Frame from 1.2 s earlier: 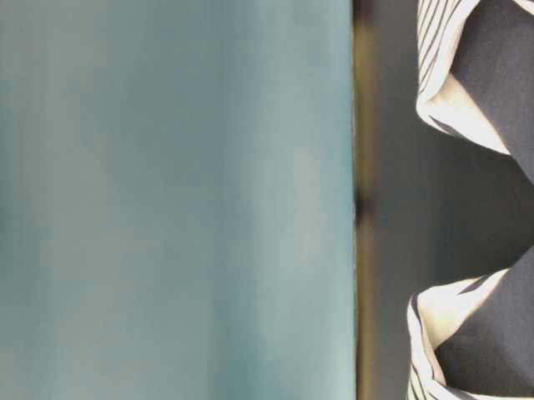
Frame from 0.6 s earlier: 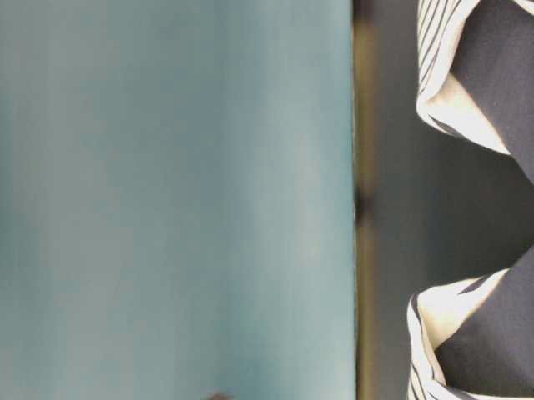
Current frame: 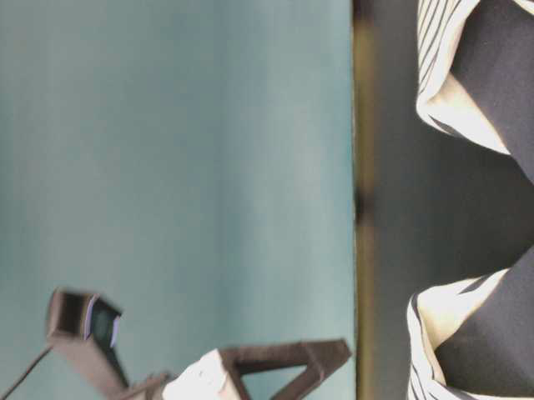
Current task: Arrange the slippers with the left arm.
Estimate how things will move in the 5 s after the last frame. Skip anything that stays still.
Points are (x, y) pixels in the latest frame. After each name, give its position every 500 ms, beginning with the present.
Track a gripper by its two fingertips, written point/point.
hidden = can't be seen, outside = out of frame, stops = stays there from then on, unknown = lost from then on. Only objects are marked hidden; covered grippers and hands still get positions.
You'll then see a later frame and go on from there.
striped navy slipper: (479, 335) (479, 335) (480, 338) (430, 314) (427, 294) (471, 291) (476, 295) (472, 277) (469, 275) (467, 270) (467, 270)
black robot gripper: (350, 349)/(343, 345) (430, 346)/(408, 361) (454, 363)/(435, 369) (402, 320)/(392, 322) (393, 280)/(384, 282) (425, 272)/(417, 274) (440, 282)/(430, 282) (433, 267)/(424, 271) (445, 270)/(428, 273) (458, 271)/(426, 273) (371, 114)/(325, 106)

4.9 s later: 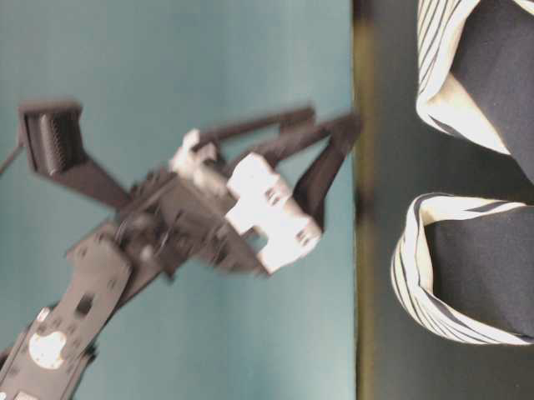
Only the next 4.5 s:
striped navy slipper: (482, 75) (482, 75) (445, 85) (367, 107) (435, 117) (465, 127) (471, 122) stops
black robot gripper: (360, 122)/(314, 114) (448, 55)/(406, 48) (446, 43)/(416, 39) (345, 91)/(333, 95) (405, 112)/(395, 116) (432, 116)/(422, 119) (454, 103)/(433, 113) (359, 75)/(348, 78) (307, 148)/(285, 149) (273, 204)/(254, 200)

